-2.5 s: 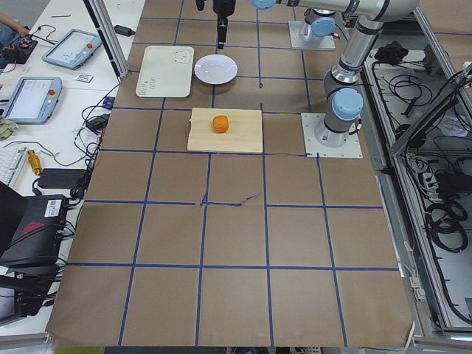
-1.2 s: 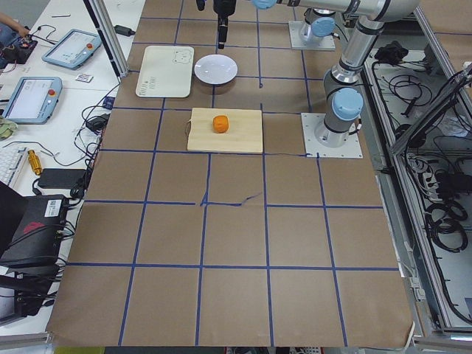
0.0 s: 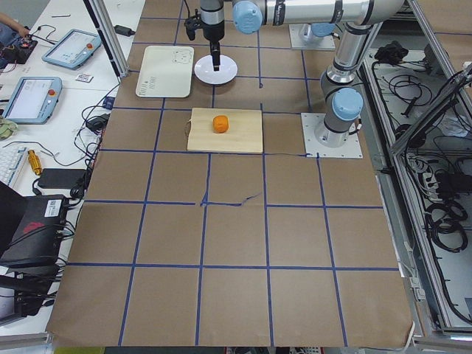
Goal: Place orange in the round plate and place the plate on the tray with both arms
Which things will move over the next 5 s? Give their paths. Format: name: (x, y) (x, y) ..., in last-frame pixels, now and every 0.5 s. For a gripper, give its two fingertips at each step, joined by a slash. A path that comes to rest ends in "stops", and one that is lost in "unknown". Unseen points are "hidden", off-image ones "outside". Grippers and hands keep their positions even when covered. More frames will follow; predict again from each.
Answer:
orange: (221, 124) (221, 124) (221, 124) (220, 123) (216, 113) (213, 102) (214, 76) (214, 71) (214, 66) stops
robot's left gripper: (218, 71)/(216, 57) (222, 100)/(216, 87) (219, 118)/(218, 105) (221, 129)/(221, 117) (220, 132)/(221, 123) (212, 111)/(213, 102) (216, 80)/(215, 70) (219, 73)/(216, 63) (216, 70)/(212, 56) (212, 63)/(209, 49) (222, 53)/(221, 37)
robot's right gripper: outside outside outside outside outside outside outside outside outside (207, 2)/outside (198, 32)/(202, 26)

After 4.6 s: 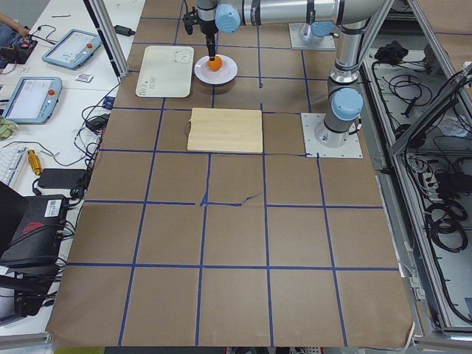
orange: (215, 63) (215, 63) (215, 64) (216, 64) (218, 66) (221, 68) (224, 70) (224, 70) (221, 69) (212, 70) (197, 67)
round white plate: (215, 69) (215, 69) (215, 69) (215, 69) (216, 70) (216, 71) (216, 72) (216, 72) (215, 71) (210, 67) (197, 62)
robot's left gripper: (213, 62)/(211, 47) (222, 52)/(221, 37) (215, 51)/(217, 36) (217, 52)/(219, 39) stops
robot's right gripper: (204, 9)/(207, 2) (198, 38)/(202, 32) (205, 57)/(210, 52) (209, 62)/(213, 58) (212, 67)/(214, 64) (213, 68)/(216, 65) (214, 69)/(218, 65) (217, 70)/(220, 67) (217, 69)/(218, 68) (214, 64)/(214, 64) (202, 55)/(202, 55)

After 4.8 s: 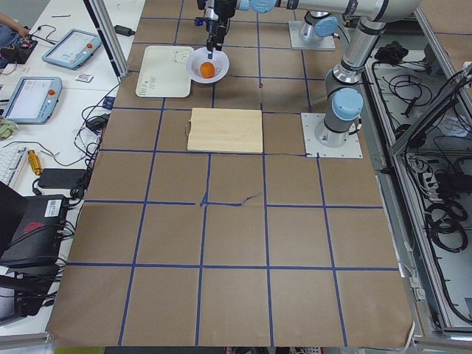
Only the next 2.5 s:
orange: (207, 70) (185, 64) (168, 61) (164, 65) (162, 69) (162, 69)
round white plate: (207, 65) (185, 59) (168, 57) (165, 61) (163, 65) (163, 65)
robot's right gripper: (211, 61)/(211, 61) (189, 49)/(190, 49) (171, 53)/(171, 53) (168, 58)/(169, 58) (165, 54)/(169, 52) (176, 25)/(180, 20)

